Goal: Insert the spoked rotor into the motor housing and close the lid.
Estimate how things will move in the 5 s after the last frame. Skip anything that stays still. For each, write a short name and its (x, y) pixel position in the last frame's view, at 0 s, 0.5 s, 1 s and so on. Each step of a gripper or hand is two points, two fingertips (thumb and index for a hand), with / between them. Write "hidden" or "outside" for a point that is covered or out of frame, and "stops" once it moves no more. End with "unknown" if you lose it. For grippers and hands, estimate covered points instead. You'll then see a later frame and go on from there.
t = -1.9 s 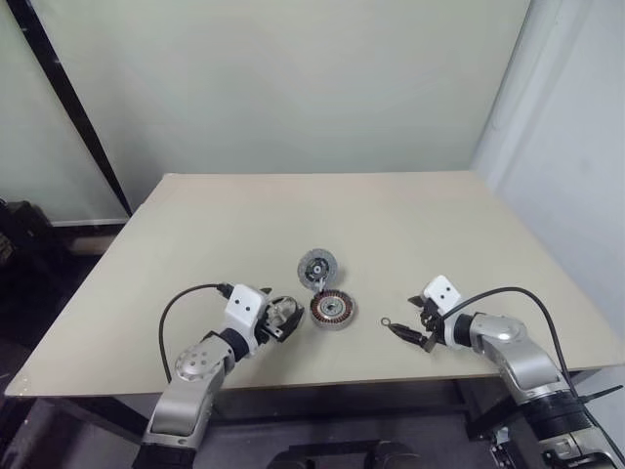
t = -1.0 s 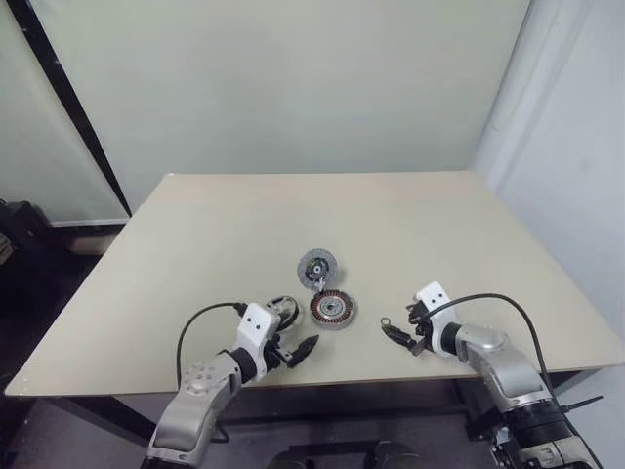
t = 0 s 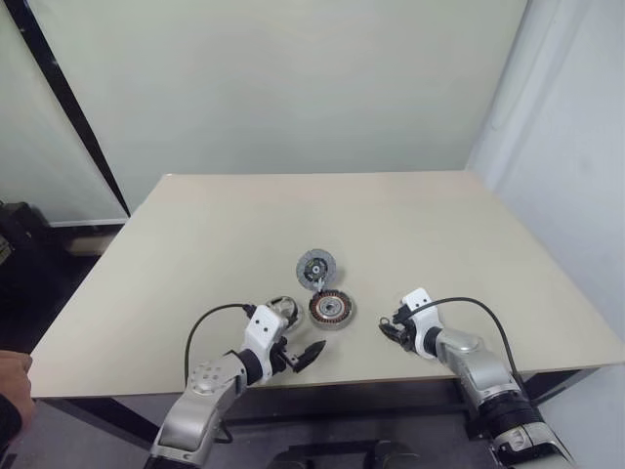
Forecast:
small dark ring: (385, 321) (383, 320) (355, 294) (332, 306) stops
left gripper: (295, 318)/(326, 341) (294, 317)/(324, 340) (277, 316)/(308, 336) (269, 316)/(301, 334) (266, 310)/(296, 330) stops
right gripper: (379, 325)/(394, 314) (381, 323)/(386, 319) (353, 299)/(358, 292) (330, 307)/(335, 302) (329, 309)/(333, 305) (329, 309)/(333, 304) (328, 307)/(335, 299) (324, 303)/(339, 288) (326, 307)/(332, 299) stops
human hand: (29, 385)/(31, 360) (8, 391)/(3, 338) outside outside outside outside outside outside outside outside outside

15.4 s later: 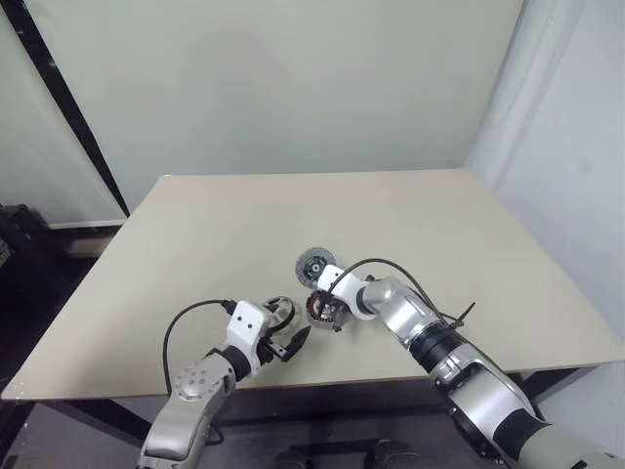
left gripper: (279, 305)/(311, 326) (279, 305)/(311, 326) (279, 306)/(310, 326) (279, 306)/(310, 326) (279, 306)/(311, 326) (279, 306)/(311, 326) (279, 306)/(311, 326) (278, 304)/(310, 325) (272, 308)/(302, 325) (268, 322)/(289, 321) (274, 321)/(283, 311)
right gripper: (322, 306)/(326, 299) (320, 309)/(324, 302) (319, 309)/(323, 302) (320, 307)/(325, 300) (322, 308)/(327, 300) (324, 310)/(328, 303) (324, 312)/(328, 301) (335, 304)/(339, 291) (342, 305)/(347, 291) (334, 314)/(341, 303) (333, 308)/(342, 302)

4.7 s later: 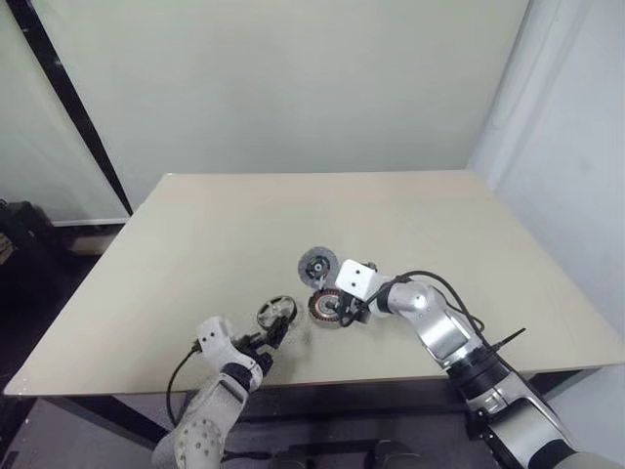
spoked rotor: (277, 314) (278, 314) (283, 311) (306, 294) (329, 287) (331, 297) (330, 302) (329, 305) (328, 309) stops
round grey hinged lid: (318, 268) (319, 268) (319, 268) (319, 268) (319, 268) (319, 268) (319, 268) (327, 270) (339, 273) (349, 276) (349, 276)
left gripper: (271, 329)/(285, 317) (275, 316)/(281, 308) (275, 322)/(278, 318) (296, 308)/(299, 303) (317, 302)/(319, 297) (320, 310)/(322, 304) (320, 315)/(321, 309) (301, 310)/(310, 305) (271, 302)/(292, 297) (245, 295)/(275, 291) (247, 298)/(278, 298)
right gripper: (333, 309)/(340, 302) (333, 307)/(343, 302) (347, 312)/(353, 306) (355, 314)/(362, 307) (360, 316)/(368, 308) (364, 316)/(371, 309) (364, 317)/(371, 309) (357, 314)/(364, 306) (345, 309)/(352, 302) (331, 311)/(337, 302) (331, 318)/(337, 305)

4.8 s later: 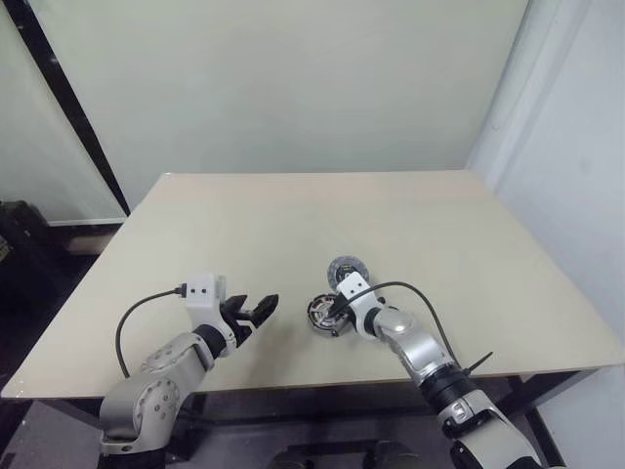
spoked rotor: (327, 312) (327, 312) (327, 312) (327, 312) (327, 312) (333, 309) (330, 320) (327, 332) (325, 339) (325, 339) hidden
motor housing with copper coils: (329, 315) (329, 315) (329, 315) (329, 315) (328, 315) (334, 312) (331, 323) (328, 335) (326, 342) stops
round grey hinged lid: (349, 276) (349, 276) (349, 276) (349, 276) (349, 276) (366, 286) (366, 299) (365, 313) (365, 320) (365, 320) (342, 330)
left gripper: (247, 296)/(278, 295) (246, 302)/(277, 302) (250, 314)/(280, 316) (249, 320)/(279, 323) (267, 332)/(278, 332) (264, 331)/(270, 330) (268, 331)/(275, 330) (272, 331)/(280, 330) stops
right gripper: (326, 314)/(333, 304) (338, 323)/(344, 307) (333, 339)/(342, 301) (332, 338)/(341, 299) (330, 337)/(339, 297) (328, 336)/(339, 295) (316, 347)/(326, 306) (305, 358)/(314, 317) (321, 326)/(330, 294) (367, 300)/(370, 280) (350, 323)/(355, 304)

